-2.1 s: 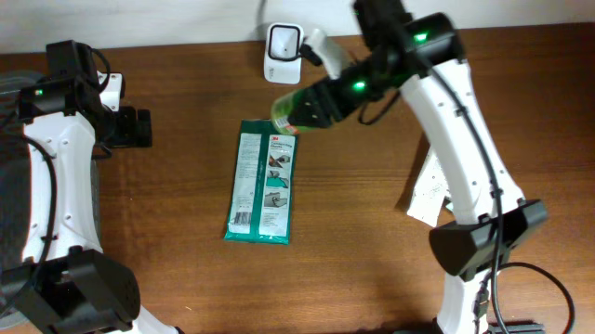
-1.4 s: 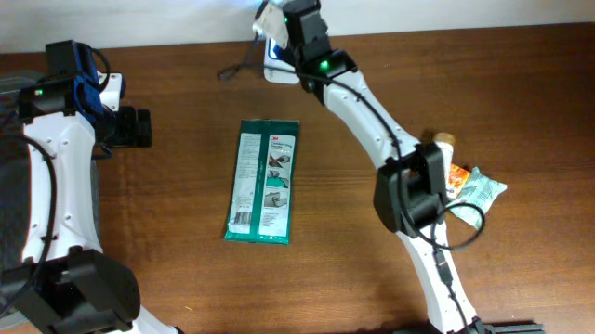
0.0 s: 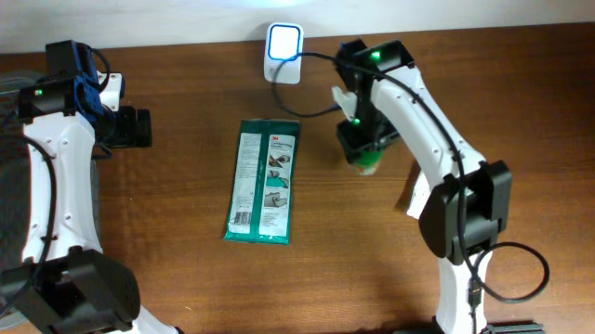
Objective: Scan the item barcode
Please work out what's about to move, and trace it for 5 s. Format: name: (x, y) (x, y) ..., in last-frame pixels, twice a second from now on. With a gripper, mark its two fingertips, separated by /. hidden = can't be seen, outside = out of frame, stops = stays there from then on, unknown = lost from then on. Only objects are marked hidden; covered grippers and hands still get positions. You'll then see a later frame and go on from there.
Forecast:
small jar with green lid: (366, 158) (399, 170) stops
robot's left gripper: (91, 140)/(143, 136) (91, 140)/(143, 136) (91, 140)/(143, 136) (91, 140)/(143, 136) (91, 140)/(143, 136) (91, 140)/(143, 136) (91, 140)/(143, 136) (91, 140)/(143, 136) (91, 140)/(143, 136) (155, 111)/(165, 108) (201, 140)/(201, 140)
robot's right gripper: (354, 159)/(376, 150) (386, 167)/(409, 164) (378, 173)/(419, 167) (308, 127)/(336, 124) (282, 175)/(306, 171) (312, 171)/(336, 170) (303, 156)/(326, 154) (281, 125)/(304, 124) (289, 123)/(312, 121) (288, 125)/(311, 122) (281, 133)/(298, 129)

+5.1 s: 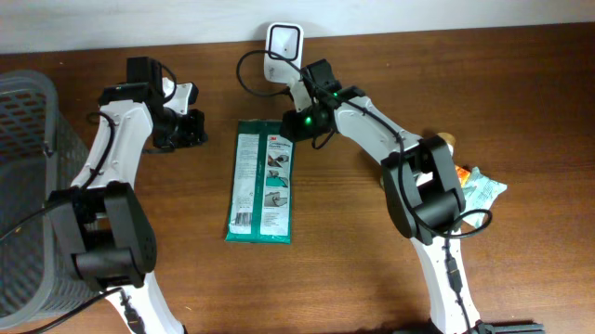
green and white 3M packet: (261, 181) (261, 181) (262, 180) (262, 180) (262, 180) (259, 182) (253, 184) (240, 190) (265, 164) (292, 135) (319, 123)
robot's left gripper: (201, 139)/(201, 139) (199, 138)/(199, 138) (197, 137)/(198, 137) (196, 140)/(199, 140) (197, 143)/(198, 143) (210, 158)/(210, 158) (232, 169)/(232, 169) (234, 169)/(234, 169) (206, 168)/(206, 168) (167, 144)/(206, 136) (167, 144)/(206, 136)
robot's right gripper: (281, 133)/(291, 131) (282, 125)/(285, 123) (290, 126)/(320, 111) (270, 174)/(299, 174) (267, 172)/(295, 172) (261, 172)/(289, 175) (257, 171)/(278, 177) (248, 185)/(253, 186) (276, 169)/(276, 169) (300, 131)/(301, 131) (343, 110)/(343, 110)

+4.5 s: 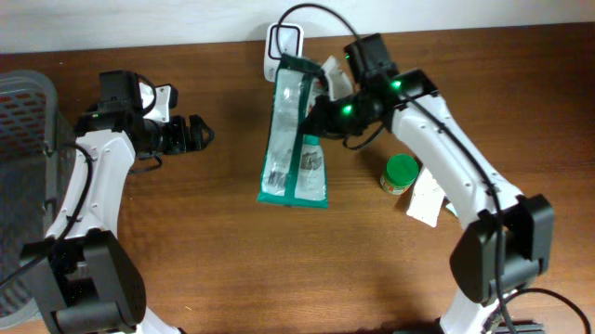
green and white 3M packet: (295, 132) (321, 123) (329, 81) (317, 24) (298, 7) (307, 21) (393, 100) (456, 173) (450, 181) (444, 188) (443, 189)
robot's right gripper: (303, 128)/(303, 128) (343, 111)/(343, 111) (345, 92)/(345, 92) outside (276, 12)/(277, 12) (266, 24)/(266, 23) (455, 107)/(455, 107) (452, 185)/(452, 185) (431, 176)/(462, 184) (438, 143)/(490, 149) (444, 180)/(505, 172)

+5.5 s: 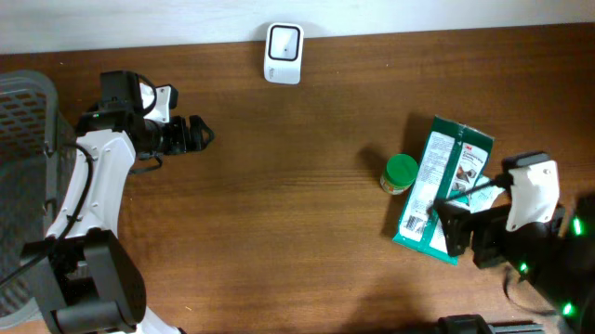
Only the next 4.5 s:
robot's left gripper: (166, 144)/(206, 136) (166, 144)/(206, 136) (166, 144)/(206, 136) (166, 144)/(206, 136) (149, 105)/(195, 104) (145, 185)/(201, 194) (151, 212)/(204, 219) stops
robot's right gripper: (437, 195)/(496, 180) (413, 193)/(468, 172) (393, 211)/(440, 189) stops

